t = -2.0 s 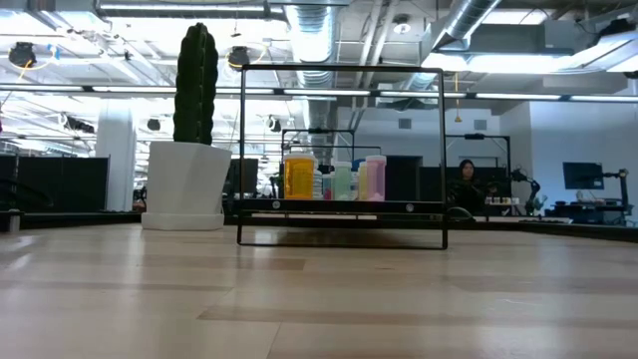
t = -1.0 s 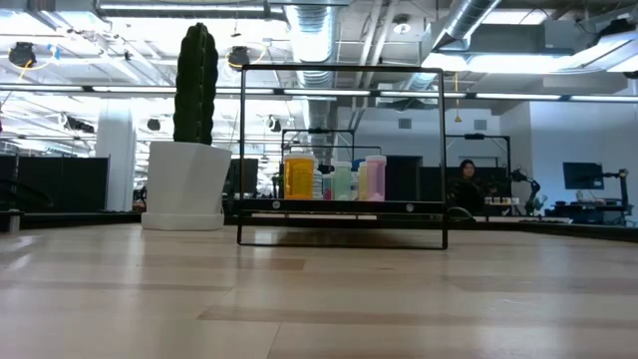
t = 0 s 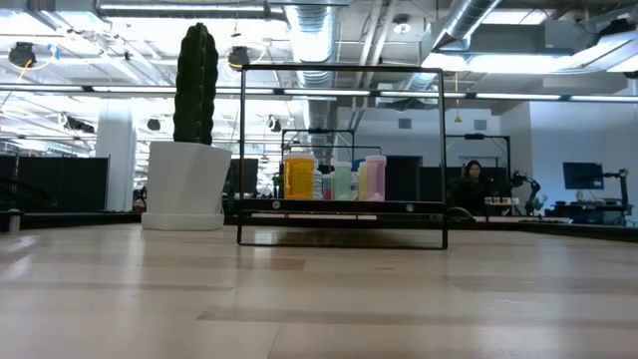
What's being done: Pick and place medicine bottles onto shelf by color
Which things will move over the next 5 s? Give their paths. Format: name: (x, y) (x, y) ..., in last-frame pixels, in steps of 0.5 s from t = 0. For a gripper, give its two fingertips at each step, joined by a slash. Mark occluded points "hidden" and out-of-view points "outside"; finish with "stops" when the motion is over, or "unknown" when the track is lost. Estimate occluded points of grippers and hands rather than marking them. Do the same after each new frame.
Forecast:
pale yellow medicine bottle: hidden hidden hidden hidden hidden hidden hidden (348, 73) (343, 114) (339, 149) (335, 158)
robot's right gripper: outside outside outside outside outside outside outside (351, 67)/(356, 75) (345, 134)/(354, 138) (340, 144)/(350, 147) (338, 157)/(348, 160)

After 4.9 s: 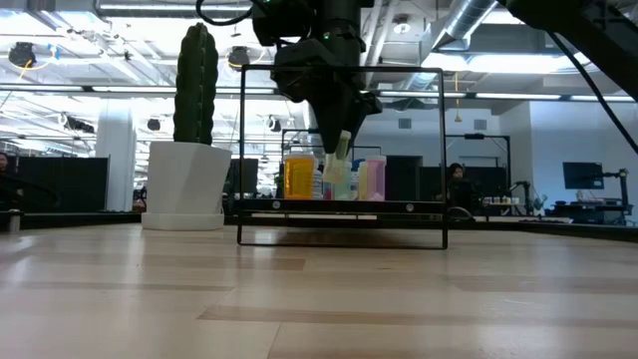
pale yellow medicine bottle: (337, 157) (325, 162) (325, 172) (329, 174) (342, 176) (354, 178) (330, 146) hidden hidden hidden hidden
robot's right gripper: (341, 157)/(350, 160) (328, 164)/(338, 168) (323, 166)/(338, 170) (324, 167)/(339, 171) (328, 181)/(343, 184) (366, 178)/(379, 180) (339, 154)/(352, 159) (346, 36)/(354, 50) outside outside outside

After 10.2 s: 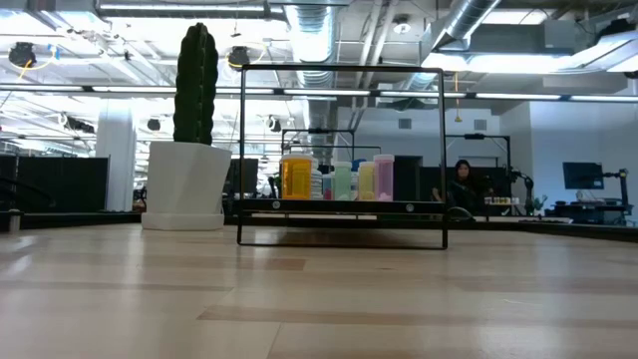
pale yellow medicine bottle: hidden hidden hidden hidden hidden hidden (354, 24) (342, 110) (339, 134) (341, 150) (342, 152)
robot's right gripper: outside outside outside outside outside outside (357, 11)/(362, 27) (347, 98)/(354, 106) (347, 123)/(354, 127) (347, 140)/(354, 143) (348, 142)/(355, 144)

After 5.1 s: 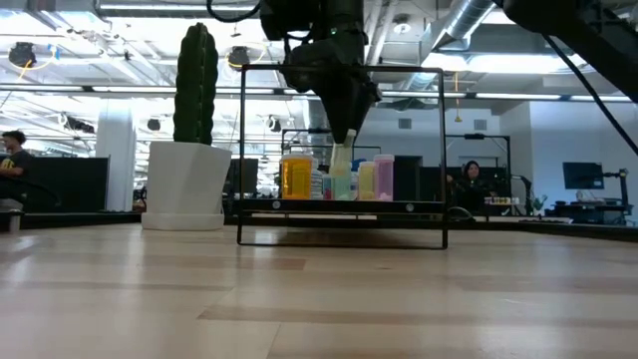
pale yellow medicine bottle: (342, 153) (343, 155) (348, 169) (344, 176) (342, 175) (336, 178) (342, 178) (352, 177) (349, 177) stops
robot's right gripper: (348, 142)/(356, 144) (346, 144)/(358, 147) (350, 157)/(364, 159) (342, 164)/(357, 167) (341, 164)/(355, 167) (341, 171)/(356, 173) (356, 170)/(369, 172) (362, 168)/(376, 170) (356, 168)/(372, 171) (359, 157)/(374, 161) (351, 64)/(363, 77)

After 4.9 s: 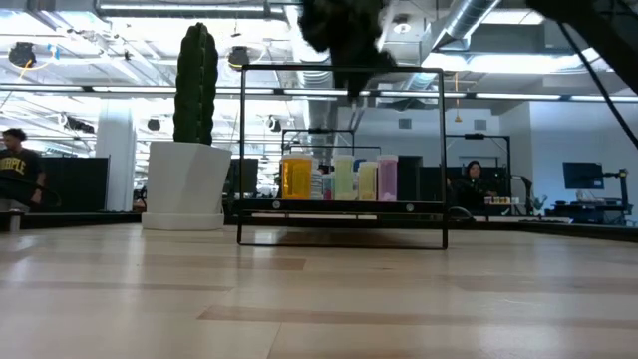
robot's right gripper: (345, 91)/(359, 102) outside outside outside outside outside outside outside outside outside outside

